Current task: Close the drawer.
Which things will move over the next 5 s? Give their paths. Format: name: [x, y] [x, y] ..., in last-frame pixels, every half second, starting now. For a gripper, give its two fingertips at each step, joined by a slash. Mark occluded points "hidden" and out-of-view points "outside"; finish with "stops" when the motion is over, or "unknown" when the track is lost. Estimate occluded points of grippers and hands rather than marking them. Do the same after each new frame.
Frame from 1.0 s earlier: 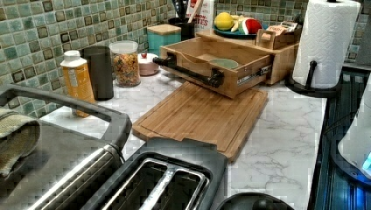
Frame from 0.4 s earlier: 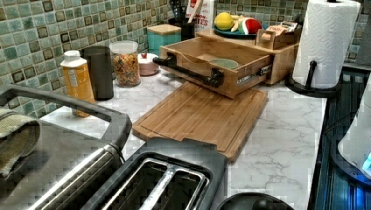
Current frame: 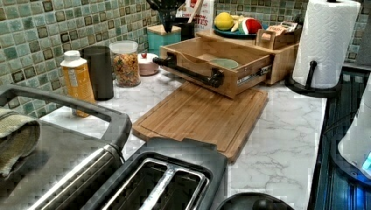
wooden drawer with black handle: [214, 65] [214, 65] [214, 65] [214, 65] [216, 64] [218, 63] [224, 60] [236, 56] [244, 53] stops
black robot gripper: [166, 32]/[170, 32] [167, 53]/[170, 53] [167, 73]/[170, 73] [170, 82]/[174, 81] [176, 79]/[179, 79] [181, 77]/[184, 76] [190, 67]/[193, 67] [203, 62]/[207, 62] [213, 60]/[217, 60] stops

